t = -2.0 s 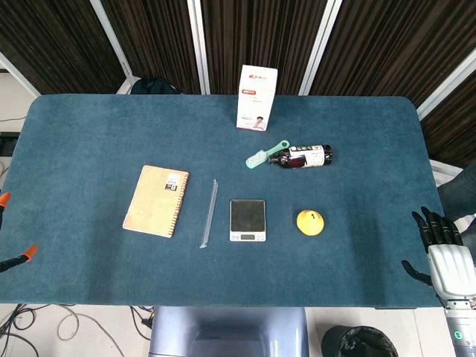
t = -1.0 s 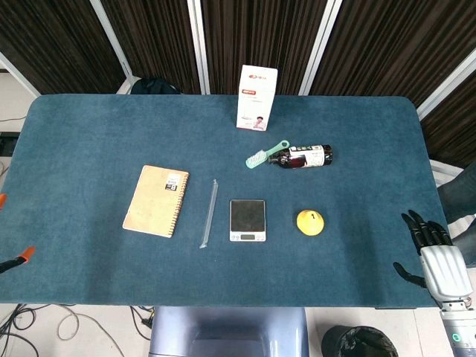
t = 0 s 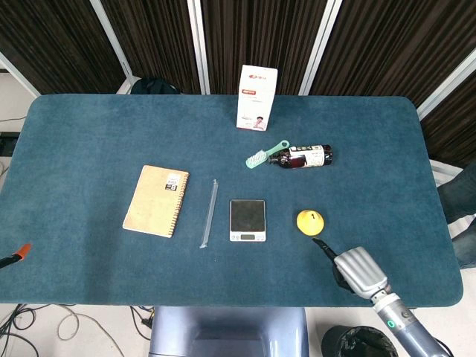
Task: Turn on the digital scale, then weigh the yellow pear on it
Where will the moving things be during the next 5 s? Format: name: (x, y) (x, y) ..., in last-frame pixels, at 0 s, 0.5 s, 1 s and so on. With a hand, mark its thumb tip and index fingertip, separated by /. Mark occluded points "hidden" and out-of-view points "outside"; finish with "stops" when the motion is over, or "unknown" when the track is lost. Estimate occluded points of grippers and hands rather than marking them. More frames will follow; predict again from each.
right robot hand: (334, 266)/(313, 239) (304, 271)/(282, 248) (280, 266)/(259, 243) (265, 258)/(247, 234) (254, 257)/(235, 235) (248, 256)/(230, 235) stops

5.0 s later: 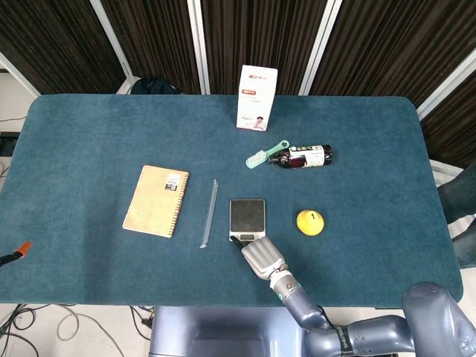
yellow pear: (310, 222) (310, 222) (310, 222) (310, 222) (310, 222) (310, 222) (310, 222) (310, 222) (309, 221) (302, 217) (278, 205)
right robot hand: (249, 257)/(231, 237) (248, 257)/(231, 237) (245, 248)/(227, 222) (264, 217)/(252, 178) (290, 220)/(288, 179) (303, 230)/(304, 191) (300, 230)/(306, 194) (296, 228)/(305, 193) (299, 224)/(304, 190) (296, 216)/(295, 187) (271, 205)/(268, 174)

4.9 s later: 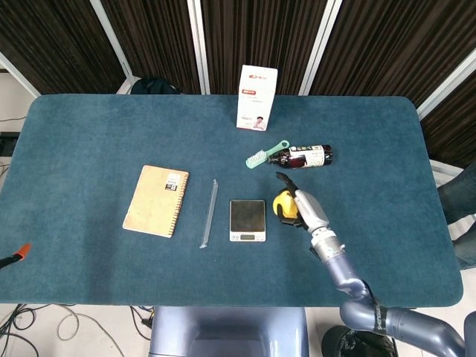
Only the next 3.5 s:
yellow pear: (286, 205) (252, 208) (243, 211) (242, 213) stops
right robot hand: (279, 205)/(277, 173) (244, 209)/(239, 177) (233, 212)/(229, 181) (231, 215)/(228, 183) (233, 216)/(234, 175) (260, 209)/(263, 159) (338, 237)/(341, 192) (376, 260)/(379, 218)

